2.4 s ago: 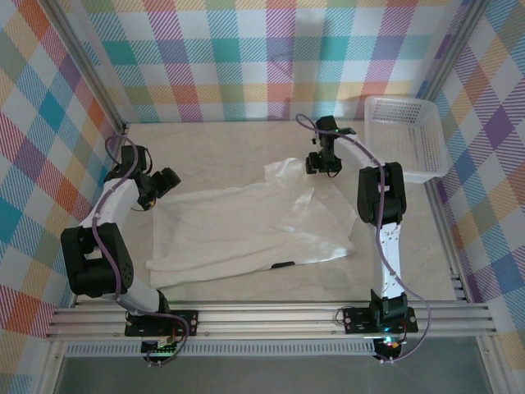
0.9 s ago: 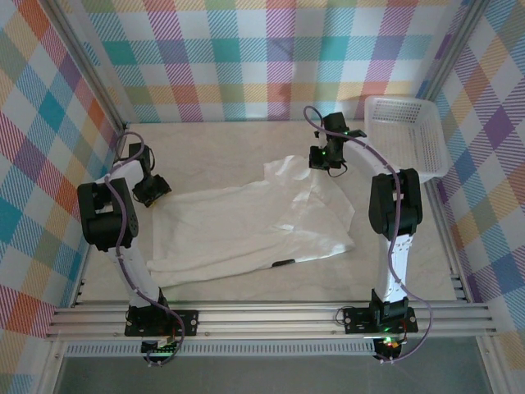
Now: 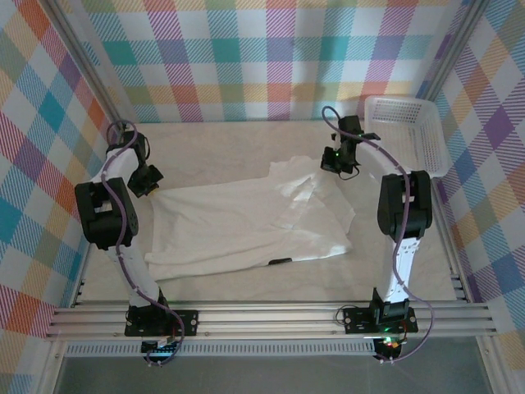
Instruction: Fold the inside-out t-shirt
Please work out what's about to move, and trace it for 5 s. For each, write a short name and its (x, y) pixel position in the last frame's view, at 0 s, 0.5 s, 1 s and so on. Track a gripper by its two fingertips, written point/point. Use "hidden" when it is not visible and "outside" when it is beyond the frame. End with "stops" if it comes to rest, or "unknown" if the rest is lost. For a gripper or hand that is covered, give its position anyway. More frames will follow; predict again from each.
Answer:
white t-shirt with black print: (253, 219) (254, 226) (256, 233) (255, 234) (255, 236) (254, 237) (253, 237) (253, 238) (252, 237) (250, 236) (258, 195)
robot's left gripper: (151, 192)/(151, 192) (155, 218)/(155, 218) (155, 231)/(158, 228) (148, 203)/(161, 191) (152, 205)/(173, 188) (154, 207)/(175, 190) (159, 209)/(180, 194) (162, 212)/(183, 197) (198, 235)/(198, 235) (206, 226)/(206, 226) (227, 153)/(227, 153)
robot's right gripper: (326, 167)/(326, 167) (334, 183)/(334, 183) (338, 205)/(342, 206) (327, 166)/(342, 170) (315, 179)/(315, 179) (329, 235)/(341, 239) (296, 192)/(310, 195) (294, 220)/(297, 220) (309, 201)/(311, 201) (316, 217)/(316, 217) (293, 214)/(293, 214)

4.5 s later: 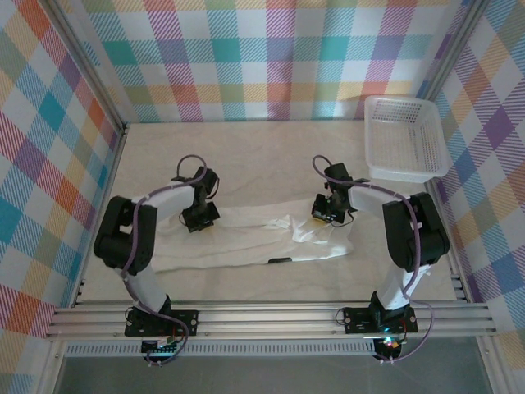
white t-shirt with black print: (250, 236) (258, 195) (236, 201) (235, 201) (235, 201) (238, 208) (240, 207) (236, 182) (235, 169) stops
robot's left gripper: (206, 227)/(206, 227) (226, 154)/(226, 153) (219, 157)/(223, 155) (201, 219)/(211, 210) (205, 271)/(221, 257) (220, 262)/(220, 262) (218, 278)/(219, 277) (206, 181)/(206, 181) (188, 163)/(198, 151) (199, 203)/(210, 192) (217, 204)/(218, 203)
robot's right gripper: (316, 217)/(317, 217) (295, 213)/(295, 213) (261, 225)/(267, 227) (277, 237)/(286, 241) (271, 240)/(271, 240) (273, 241)/(273, 241) (282, 251)/(282, 251) (260, 171)/(261, 171) (253, 133)/(268, 138) (273, 189)/(287, 194) (268, 191)/(268, 191)

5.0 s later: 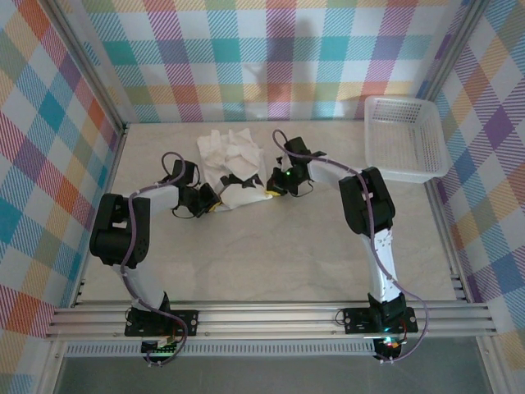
white t-shirt with black print: (235, 169) (249, 218) (249, 222) (248, 218) (247, 214) stops
robot's left gripper: (217, 204)/(218, 203) (223, 261)/(233, 256) (206, 233)/(221, 224) (219, 211)/(219, 211) (215, 190)/(215, 190) (194, 176)/(204, 164) (206, 190)/(219, 179) (219, 184)/(223, 180) stops
robot's right gripper: (268, 191)/(268, 191) (285, 242)/(294, 244) (272, 217)/(281, 219) (261, 208)/(263, 209) (260, 170)/(264, 173) (268, 159)/(282, 165) (255, 169)/(268, 170) (253, 175)/(260, 176) (258, 173)/(272, 177) (260, 174)/(276, 176) (259, 174)/(270, 176)

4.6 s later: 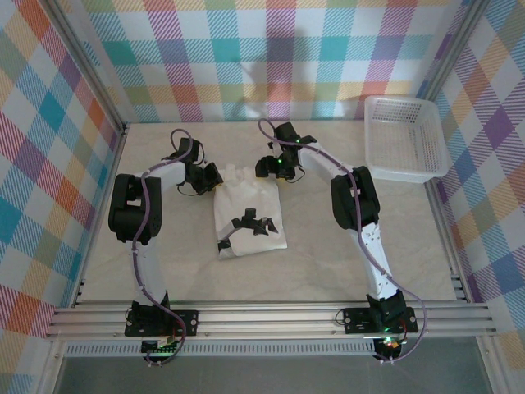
white t-shirt with black print: (249, 213) (248, 211) (246, 208) (243, 193) (237, 146) (239, 181) (237, 203) (232, 205) (233, 207) (237, 209) (239, 207)
robot's left gripper: (221, 184)/(221, 184) (222, 183)/(222, 183) (222, 183)/(222, 183) (211, 157)/(212, 157) (221, 184)/(221, 184) (213, 204)/(213, 203) (201, 210)/(201, 209) (177, 198)/(193, 187) (203, 226)/(205, 224) (192, 221)/(207, 212) (205, 222)/(220, 212)
robot's right gripper: (260, 175)/(277, 176) (258, 173)/(268, 175) (254, 179)/(254, 179) (257, 148)/(257, 148) (265, 163)/(265, 164) (270, 188)/(270, 188) (255, 188)/(257, 188) (258, 179)/(272, 182) (258, 211)/(258, 211) (268, 206)/(277, 206) (252, 198)/(264, 199)

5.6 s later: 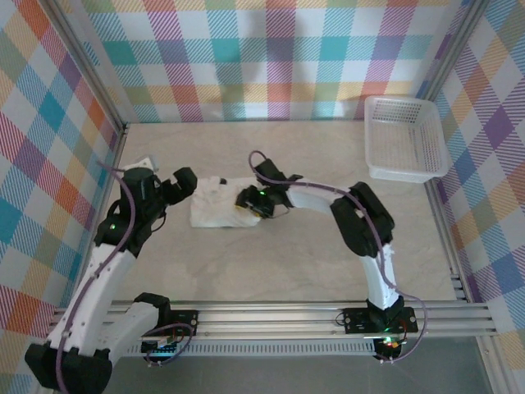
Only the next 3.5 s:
white t-shirt with black print: (226, 203) (162, 181) (160, 175) (155, 146) (150, 134) stops
robot's left gripper: (163, 187)/(190, 174) (147, 215)/(172, 197) (155, 203)/(167, 188) (156, 163)/(164, 152) (141, 148)/(152, 135) (158, 157)/(179, 138) (153, 209)/(183, 202) (165, 205)/(192, 201)
robot's right gripper: (238, 206)/(251, 213) (182, 183)/(196, 188) (234, 183)/(250, 186) (243, 186)/(259, 191) (266, 172)/(280, 180) (323, 175)/(350, 176) (349, 200)/(377, 202) (348, 191)/(375, 191)

